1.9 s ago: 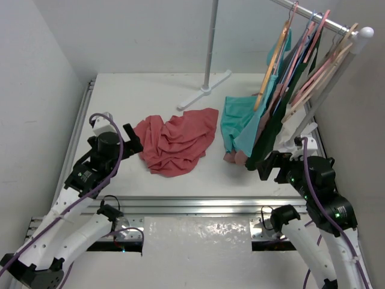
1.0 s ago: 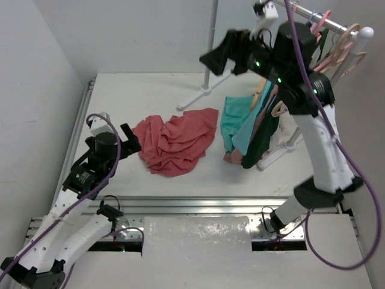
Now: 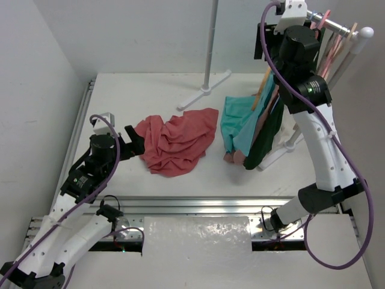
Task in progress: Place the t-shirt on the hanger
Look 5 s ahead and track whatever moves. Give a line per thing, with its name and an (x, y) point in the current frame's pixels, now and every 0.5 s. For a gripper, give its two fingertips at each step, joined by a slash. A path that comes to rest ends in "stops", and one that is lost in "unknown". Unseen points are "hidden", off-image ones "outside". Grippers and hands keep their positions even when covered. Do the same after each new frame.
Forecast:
red t-shirt: (174, 141) (174, 141) (174, 141) (174, 141) (174, 141) (174, 141) (174, 141) (176, 142) (181, 154) (181, 159) (179, 160)
wooden hanger: (271, 63) (268, 60) (267, 60) (264, 57) (261, 50) (250, 72) (241, 118) (257, 146) (254, 149) (248, 148) (246, 148)
left gripper: (127, 126)/(91, 138) (127, 126)/(92, 138) (128, 127)/(92, 138) (126, 127)/(91, 138) (125, 128)/(90, 138) (126, 127)/(91, 138) (145, 136)/(119, 142) (153, 143)/(148, 144) (169, 186)/(165, 189) (174, 168)/(163, 154) (165, 155)/(158, 151)
right gripper: (256, 58)/(282, 57) (254, 58)/(279, 59) (253, 59)/(273, 61) (256, 62)/(266, 64) (256, 59)/(262, 60) (250, 84)/(250, 78) (245, 133)/(240, 125) (263, 161)/(258, 156) (257, 163)/(252, 158) (251, 161)/(247, 155) (249, 159)/(245, 153)

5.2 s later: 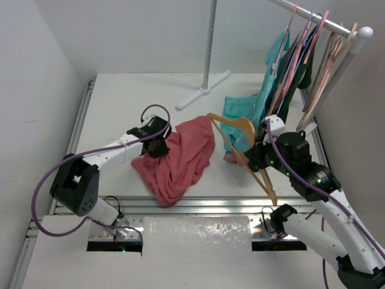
red t-shirt: (178, 160) (184, 133) (193, 181) (194, 162) (188, 146) stops
wooden hanger: (246, 148) (252, 133) (256, 134) (254, 139) (257, 137) (262, 136) (261, 137) (258, 139) (256, 138) stops
left gripper: (161, 154)/(156, 155) (186, 105)/(182, 107) (175, 168)/(173, 171) (183, 145)/(179, 151) (183, 132)/(171, 145) (210, 120)/(190, 121) (204, 126)/(189, 124) (198, 124)/(188, 123) (197, 123)/(187, 122) (196, 126)/(186, 124) (192, 129)/(187, 129)
right gripper: (249, 158)/(245, 153) (255, 144)/(251, 138) (260, 149)/(256, 142) (256, 151)/(252, 145) (259, 150)/(255, 144) (265, 150)/(261, 143) (263, 151)/(259, 145) (261, 153)/(257, 147) (259, 152)/(255, 146) stops

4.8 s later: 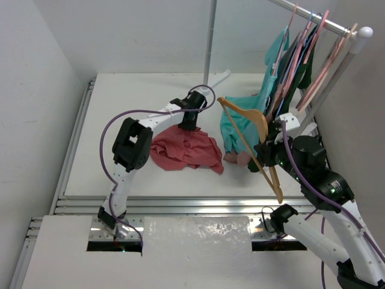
red t-shirt: (186, 147) (195, 149) (197, 155) (196, 156) (196, 156) (196, 155) (197, 156) (194, 154) (189, 151) (186, 151) (170, 147)
wooden hanger: (254, 139) (254, 139) (250, 144) (246, 146) (246, 146) (246, 146) (238, 152) (228, 154) (222, 147) (216, 144) (207, 137)
left gripper: (190, 129)/(185, 128) (197, 129)/(192, 130) (173, 161)/(169, 148) (185, 174)/(179, 157) (193, 181)/(190, 173) (188, 177)/(186, 173) (178, 160)/(175, 160) (169, 139)/(165, 140) (164, 129)/(161, 130) (166, 127)/(162, 129) (172, 109)/(168, 112)
right gripper: (257, 152)/(253, 146) (257, 152)/(252, 146) (253, 156)/(249, 150) (251, 159)/(246, 153) (250, 160)/(246, 154) (249, 159)/(245, 153) (241, 163)/(241, 158) (232, 164)/(235, 159) (229, 157)/(232, 153) (222, 153)/(225, 148) (211, 146)/(213, 141)

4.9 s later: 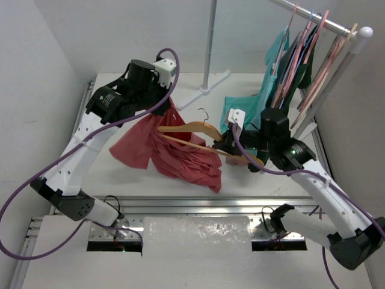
red t-shirt: (170, 147) (170, 149) (177, 144) (183, 140) (180, 153) (179, 163) (179, 164) (177, 171) (165, 173) (159, 174) (161, 173)
wooden hanger: (208, 138) (202, 134) (209, 127) (216, 122) (217, 132) (217, 136) (217, 134) (203, 136) (176, 130) (164, 126) (168, 126)
left gripper: (169, 109)/(165, 113) (184, 108)/(181, 111) (163, 99)/(142, 92) (148, 97)/(115, 77) (172, 125)/(156, 109) (189, 141)/(185, 135) (192, 141)/(188, 135) (178, 149)/(174, 143) (155, 150)/(152, 146) (144, 149)/(141, 145) (149, 147)/(146, 144)
right gripper: (212, 147)/(215, 142) (204, 143)/(206, 137) (211, 137)/(212, 131) (218, 134)/(219, 128) (221, 143)/(222, 137) (223, 147)/(223, 141) (225, 145)/(224, 140) (221, 142)/(219, 126) (199, 153)/(203, 140) (182, 162)/(192, 159) (177, 167)/(190, 172)

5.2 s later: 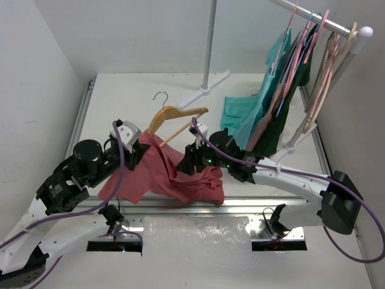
red t-shirt: (162, 173) (165, 172) (165, 172) (169, 174) (171, 171) (172, 170) (173, 168) (181, 165) (186, 160) (186, 151) (184, 158)
wooden hanger: (169, 125) (174, 125) (173, 125) (175, 135) (174, 139) (171, 140) (176, 138) (187, 129) (195, 120) (197, 114) (196, 125)
left gripper: (150, 146)/(147, 143) (157, 145)/(154, 142) (156, 144)/(153, 141) (154, 157)/(151, 154) (152, 161)/(149, 158) (150, 162)/(147, 159) (153, 159)/(150, 156) (165, 147)/(162, 144) (174, 139)/(171, 136) (173, 126)/(170, 123) (170, 136)/(167, 132)
right gripper: (176, 168)/(190, 173) (176, 170)/(188, 176) (181, 173)/(185, 175) (204, 143)/(206, 141) (216, 130)/(217, 128) (219, 124)/(220, 122) (219, 122)/(220, 120) (210, 122)/(211, 119) (206, 119)/(208, 115) (217, 123)/(223, 108) (242, 142)/(234, 128)

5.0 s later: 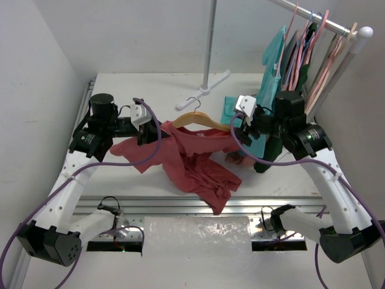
red t-shirt: (184, 158) (184, 158) (184, 158) (183, 156) (186, 157) (192, 148) (210, 136) (208, 140) (207, 142) (199, 138) (189, 133)
wooden hanger: (196, 125) (196, 125) (196, 125) (190, 124) (191, 126) (202, 111) (211, 97) (210, 100) (210, 102) (202, 92) (193, 83)
left gripper: (170, 136)/(167, 132) (170, 136)/(167, 132) (170, 136)/(167, 132) (169, 130)/(166, 127) (175, 133)/(172, 129) (175, 122)/(170, 117) (172, 114)/(156, 92) (199, 109)/(192, 83) (206, 107)/(202, 95) (197, 95)/(194, 89) (187, 85)/(184, 80)
right gripper: (242, 142)/(233, 128) (239, 137)/(240, 119) (233, 133)/(236, 118) (220, 136)/(223, 129) (203, 133)/(207, 127) (213, 118)/(217, 111) (226, 105)/(231, 98) (224, 108)/(230, 101) (225, 109)/(231, 102) (225, 112)/(234, 93) (224, 111)/(234, 85)

